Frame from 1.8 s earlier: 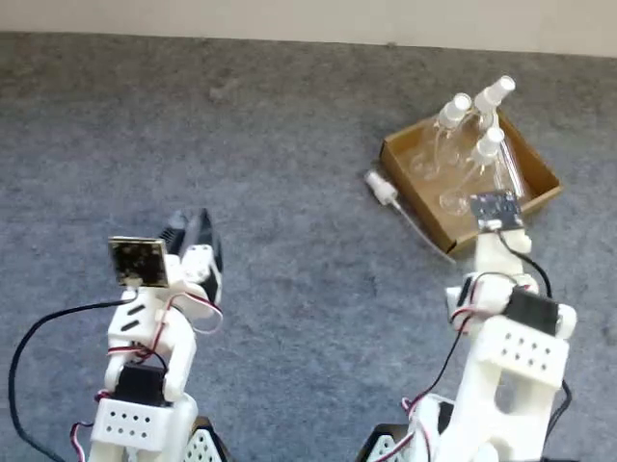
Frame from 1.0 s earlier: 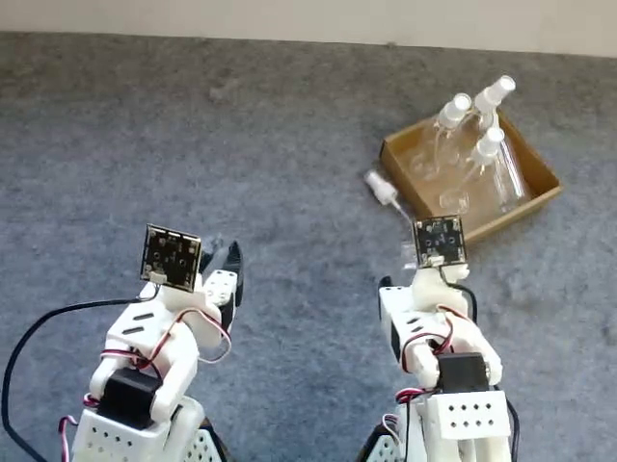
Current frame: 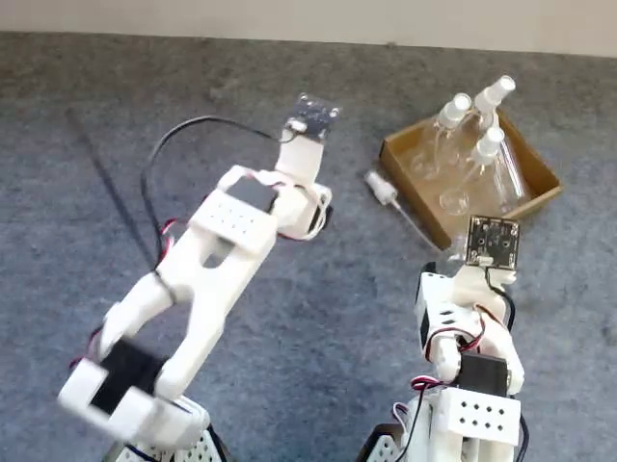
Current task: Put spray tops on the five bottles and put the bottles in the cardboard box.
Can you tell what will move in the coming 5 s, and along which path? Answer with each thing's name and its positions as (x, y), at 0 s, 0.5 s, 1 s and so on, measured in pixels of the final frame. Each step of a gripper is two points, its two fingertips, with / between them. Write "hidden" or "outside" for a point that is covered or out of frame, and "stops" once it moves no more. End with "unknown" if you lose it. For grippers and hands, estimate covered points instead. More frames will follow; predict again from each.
white spray top with tube: (395, 202) (395, 202) (395, 202) (395, 202) (394, 203) (390, 204) (382, 205) (353, 186) (302, 163) (258, 172) (243, 160)
clear plastic bottle: (473, 259) (473, 259) (473, 259) (473, 259) (473, 259) (473, 259) (472, 258) (449, 255) (397, 254) (355, 247) (335, 242)
left gripper: (310, 200)/(329, 209) (349, 186)/(370, 189) (360, 187)/(384, 178) (364, 195)/(389, 181) (366, 193)/(389, 179) (373, 189)/(390, 181) (371, 186)/(387, 181) (342, 160)/(360, 157) (297, 128)/(318, 129) (258, 129)/(285, 133) (233, 115)/(269, 120)
right gripper: (429, 263)/(476, 258) (429, 264)/(476, 259) (429, 264)/(476, 259) (429, 264)/(476, 259) (429, 264)/(476, 259) (429, 264)/(476, 259) (427, 263)/(474, 258) (401, 264)/(449, 254) (354, 265)/(400, 248) (319, 248)/(363, 230) (302, 232)/(343, 213)

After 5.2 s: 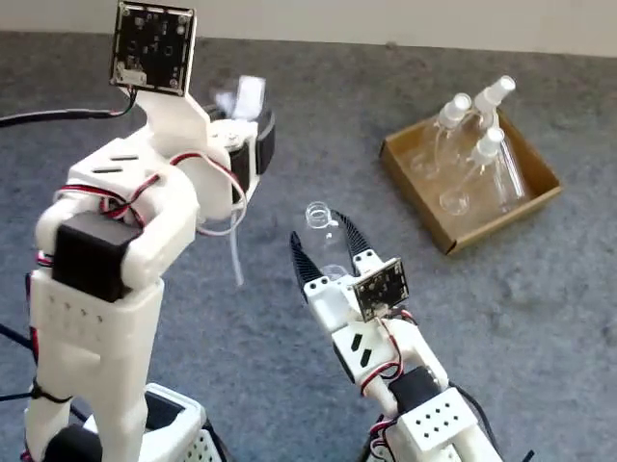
white spray top with tube: (241, 150) (288, 127) (292, 104) (326, 139) (325, 142) (310, 108) (335, 166) (329, 197) (330, 204) stops
left gripper: (226, 104)/(267, 109) (270, 87)/(317, 90) (267, 72)/(317, 71) (305, 109)/(352, 111) (303, 112)/(349, 115) (283, 81)/(335, 82) (318, 141)/(360, 153) (308, 178)/(349, 190) (308, 189)/(351, 204) (291, 169)/(347, 188) (294, 175)/(352, 198)
right gripper: (293, 231)/(333, 210) (292, 222)/(333, 200) (292, 222)/(333, 201) (292, 222)/(334, 201) (292, 222)/(334, 201) (292, 223)/(333, 200) (293, 223)/(335, 201) (296, 221)/(341, 201) stops

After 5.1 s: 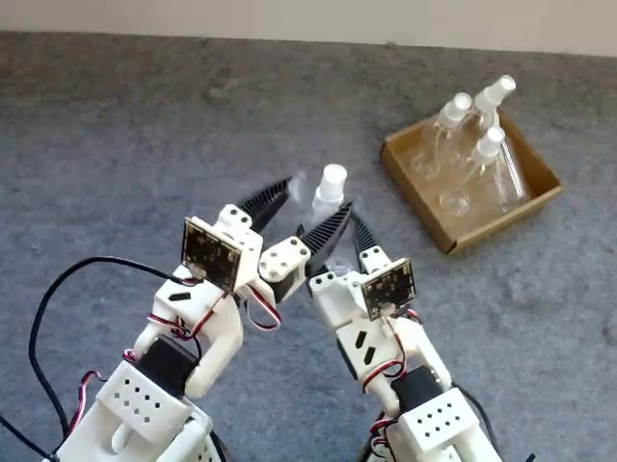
white spray top with tube: (330, 204) (324, 206) (354, 197) (360, 194) (378, 192) (396, 189) (359, 196) (343, 204) (362, 212) (387, 220) (469, 214)
clear plastic bottle: (335, 239) (335, 240) (362, 232) (363, 230) (377, 228) (387, 224) (351, 231) (335, 240) (350, 242) (371, 242) (436, 224)
left gripper: (296, 178)/(353, 201) (262, 194)/(323, 216) (254, 235)/(305, 250) (281, 247)/(330, 266) (294, 263)/(342, 287) (309, 282)/(339, 295) (332, 313)/(350, 333) (320, 303)/(337, 323) (306, 289)/(324, 303) (293, 277)/(312, 284) (272, 264)/(294, 264)
right gripper: (300, 224)/(342, 204) (300, 226)/(339, 203) (330, 212)/(373, 196) (333, 211)/(377, 198) (346, 206)/(396, 198) (359, 201)/(409, 203) (322, 213)/(372, 210) (304, 223)/(356, 217) (323, 222)/(377, 220) (349, 219)/(404, 222) (426, 194)/(482, 207)

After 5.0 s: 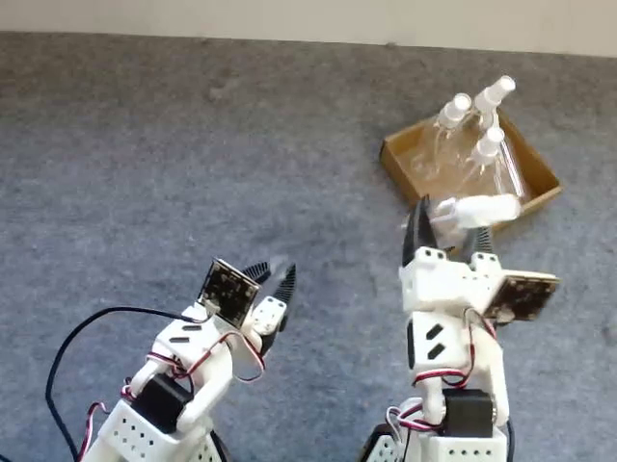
white spray top with tube: (469, 214) (532, 162) (526, 166) (524, 165) (517, 173) (508, 182) (501, 179) (485, 175) (486, 164) (489, 151) (487, 157)
clear plastic bottle: (436, 224) (500, 178) (499, 183) (498, 183) (492, 190) (485, 197) (478, 198) (467, 198) (468, 188) (472, 177) (469, 183)
right gripper: (426, 194)/(482, 207) (488, 148)/(543, 164) (488, 152)/(538, 170) (486, 153)/(536, 172) (482, 162)/(530, 180) (475, 172)/(523, 188) (467, 173)/(515, 187) (451, 173)/(499, 183) (452, 166)/(500, 175) (455, 156)/(503, 165) (453, 165)/(500, 173)

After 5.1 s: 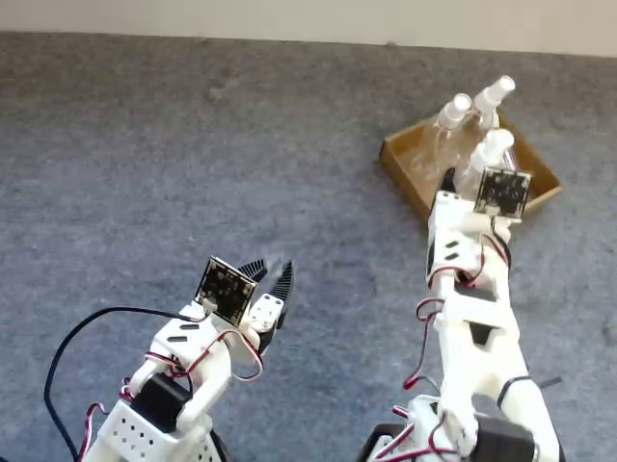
white spray top with tube: (486, 159) (512, 187) (550, 164) (546, 150) (541, 142) (514, 157) (505, 171) (509, 176) (552, 163) (523, 166) (515, 165)
clear plastic bottle: (469, 185) (493, 209) (523, 190) (521, 177) (516, 171) (494, 184) (486, 196) (489, 201) (524, 185) (501, 189) (493, 188)
right gripper: (452, 167)/(499, 175) (477, 187)/(522, 198) (509, 173)/(550, 189) (507, 163)/(548, 178) (501, 152)/(546, 166) (477, 156)/(525, 167) (471, 165)/(520, 176) (474, 173)/(522, 184) (514, 155)/(560, 176) (490, 163)/(536, 178) (481, 162)/(526, 175)

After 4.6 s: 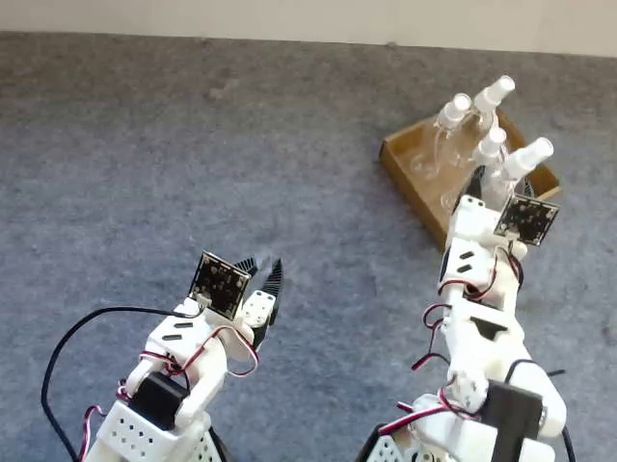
white spray top with tube: (517, 167) (515, 164) (509, 160) (502, 162) (498, 167) (495, 172) stops
clear plastic bottle: (495, 191) (493, 187) (486, 185) (480, 187) (477, 191) (475, 195) stops
clear bottle with white spray top: (472, 174) (471, 171) (470, 166) stops
left gripper: (256, 259)/(280, 258) (256, 259)/(280, 258) (256, 259)/(280, 258) (256, 259)/(280, 258) (256, 259)/(280, 258) (256, 259)/(280, 258) (256, 259)/(280, 258) (256, 259)/(280, 258) (256, 259)/(280, 258) (250, 256)/(273, 255) (233, 250)/(256, 247)
right gripper: (483, 166)/(528, 178) (480, 161)/(525, 174) (475, 159)/(518, 171) (469, 162)/(510, 174) (467, 166)/(507, 178) (463, 171)/(504, 183) (459, 174)/(501, 186) (453, 178)/(509, 191) (453, 179)/(522, 192) (455, 183)/(517, 195) (452, 198)/(487, 205)

